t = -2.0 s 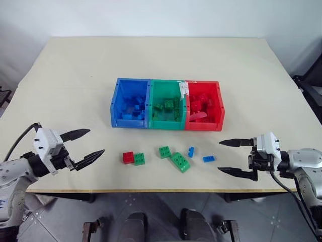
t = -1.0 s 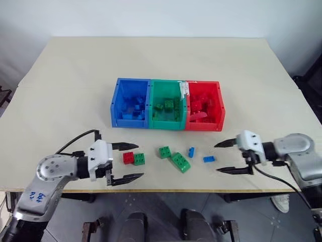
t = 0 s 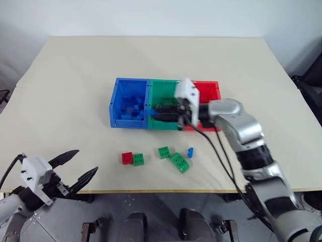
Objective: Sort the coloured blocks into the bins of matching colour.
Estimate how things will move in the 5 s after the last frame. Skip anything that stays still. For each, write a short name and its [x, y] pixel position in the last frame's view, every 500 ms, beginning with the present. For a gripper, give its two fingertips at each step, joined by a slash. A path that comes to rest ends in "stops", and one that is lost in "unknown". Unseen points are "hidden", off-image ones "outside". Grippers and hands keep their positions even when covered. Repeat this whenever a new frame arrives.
small flat blue block: [154, 112] [131, 109] [129, 110] [130, 110] [130, 110] [129, 110] hidden hidden [130, 110] stops
small narrow blue block: [190, 152] [187, 152] [185, 151] [186, 151] [163, 128] [139, 104] [124, 103] [123, 106] stops
long rounded green block: [180, 162] [176, 163] [175, 162] [176, 162] [175, 162] [175, 162] [175, 162] [175, 162] [175, 162] [178, 162] [181, 153]
left gripper: [80, 150]/[98, 167] [78, 148]/[99, 164] [125, 143]/[135, 167] [136, 147]/[142, 173] [112, 148]/[123, 170] [87, 149]/[105, 168] [81, 144]/[102, 162] [116, 144]/[128, 166] [137, 146]/[144, 172] [120, 157]/[130, 183] [124, 150]/[133, 175]
right gripper: [153, 108]/[151, 116] [138, 83]/[128, 96] [210, 123]/[205, 147] [189, 140]/[188, 162] [165, 119]/[162, 136] [142, 99]/[136, 111] [125, 89]/[117, 107] [182, 119]/[178, 141] [209, 142]/[207, 165] [178, 152]/[172, 172] [181, 147]/[177, 159]

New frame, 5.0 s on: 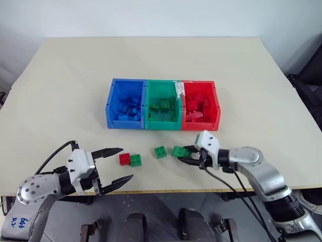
small flat blue block: [132, 109] [128, 111] [129, 110] [126, 111] [129, 110] [128, 111] [128, 111] [127, 111] [130, 110] hidden hidden
small narrow blue block: [125, 107] [120, 109] [121, 109] [118, 109] [121, 108] [120, 109] [120, 109] [118, 109] [122, 109] hidden hidden
long rounded green block: [181, 152] [162, 100] [153, 112] [153, 112] [156, 112] [154, 112] [153, 112] [152, 113] [155, 112] [156, 112] [157, 112]
square green block: [160, 152] [157, 153] [157, 153] [156, 153] [158, 153] [159, 140] [160, 125] [160, 115] [163, 115] [164, 115] [165, 115]
square green block: [135, 160] [132, 162] [133, 161] [131, 162] [133, 161] [133, 162] [132, 162] [131, 162] [134, 161] [143, 141] [158, 112]
left gripper: [124, 149]/[133, 175] [94, 143]/[112, 161] [102, 141]/[118, 162] [128, 139]/[137, 162] [111, 154]/[123, 176] [97, 155]/[112, 175] [82, 154]/[99, 172] [73, 153]/[90, 170] [129, 149]/[135, 171] [147, 135]/[152, 154] [159, 105]/[166, 119]
right gripper: [182, 147]/[177, 158] [171, 90]/[162, 103] [181, 95]/[173, 116] [205, 132]/[204, 156] [155, 141]/[159, 163] [165, 136]/[167, 156] [177, 126]/[177, 148] [195, 132]/[195, 155] [196, 141]/[197, 167] [205, 133]/[200, 158] [219, 118]/[207, 138]

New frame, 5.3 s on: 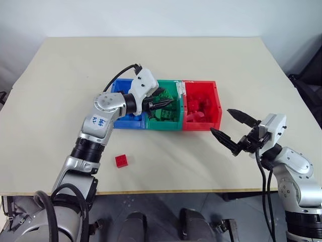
square green block: [166, 96] [165, 99] [166, 102] [166, 104] [168, 104] hidden hidden [168, 104] [168, 104] [167, 104] [165, 105]
square red block: [121, 161] [121, 161] [121, 161] [121, 161] [130, 145] [171, 109] [201, 123] [207, 140] [208, 140] [207, 139] [203, 140]
left gripper: [165, 89]/[174, 100] [146, 107]/[156, 122] [123, 130]/[134, 148] [109, 148]/[119, 169] [132, 136]/[136, 152] [172, 103]/[178, 115] [194, 89]/[201, 107] [141, 105]/[150, 127] [116, 122]/[127, 145] [129, 126]/[138, 151] [133, 126]/[142, 151]
right gripper: [227, 109]/[210, 128] [214, 117]/[203, 138] [197, 127]/[193, 151] [186, 136]/[187, 162] [200, 135]/[196, 160] [229, 132]/[213, 149] [240, 127]/[218, 143] [225, 124]/[209, 141] [219, 132]/[206, 147] [218, 140]/[204, 151] [211, 137]/[196, 144]

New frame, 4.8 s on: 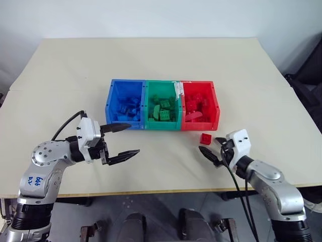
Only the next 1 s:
square red block: [205, 139] [200, 140] [200, 103]
right gripper: [215, 138]/[199, 146] [206, 136]/[192, 140] [205, 99]/[190, 106]

